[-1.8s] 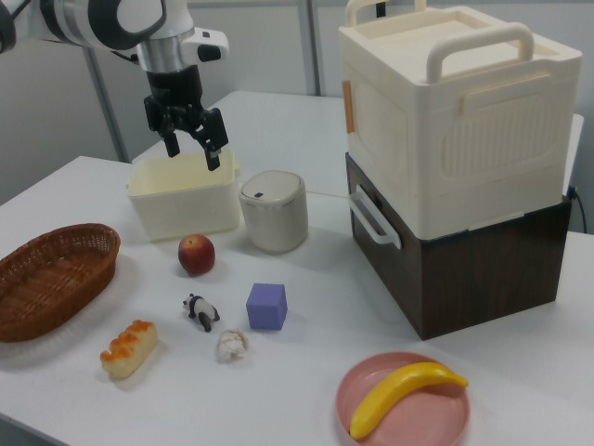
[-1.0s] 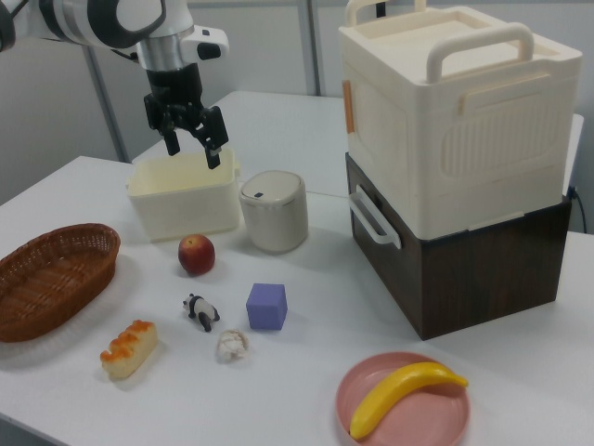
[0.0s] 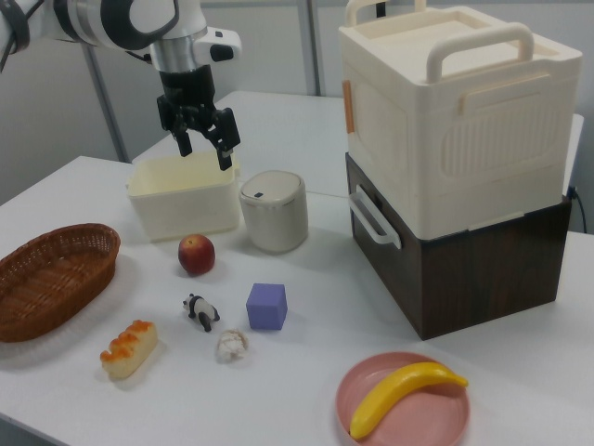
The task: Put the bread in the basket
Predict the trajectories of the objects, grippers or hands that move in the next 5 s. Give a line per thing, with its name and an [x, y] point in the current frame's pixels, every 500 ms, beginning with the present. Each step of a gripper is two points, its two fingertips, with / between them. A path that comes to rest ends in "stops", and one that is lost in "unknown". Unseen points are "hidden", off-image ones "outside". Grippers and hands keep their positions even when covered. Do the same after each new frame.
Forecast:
black two-finger gripper: [186, 154]/[226, 168] [163, 168]/[203, 182] [141, 181]/[181, 196] [118, 195]/[158, 211] [90, 224]/[132, 240] [75, 244]/[119, 259] [81, 247]/[126, 260] [79, 252]/[123, 260] [83, 266]/[126, 274] [90, 284]/[132, 291] [96, 302]/[138, 308]

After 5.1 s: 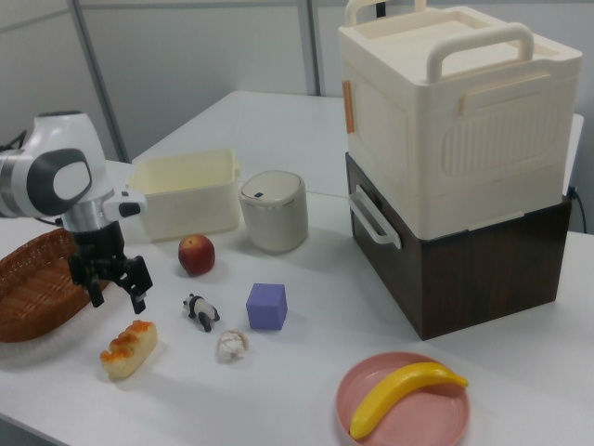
bread roll: [130, 349] [130, 349] [130, 349] [130, 333] [129, 295] [128, 256] [91, 254] [53, 251] [19, 250] [21, 268] [23, 280]
black two-finger gripper: [97, 305]/[139, 311] [104, 317]/[145, 323] [110, 329]/[151, 334] [115, 320]/[152, 326] [119, 282]/[146, 290] [121, 243]/[140, 254] [83, 241]/[102, 250] [45, 238]/[65, 247] [10, 234]/[31, 243] [22, 223]/[55, 229] [60, 205]/[100, 210]

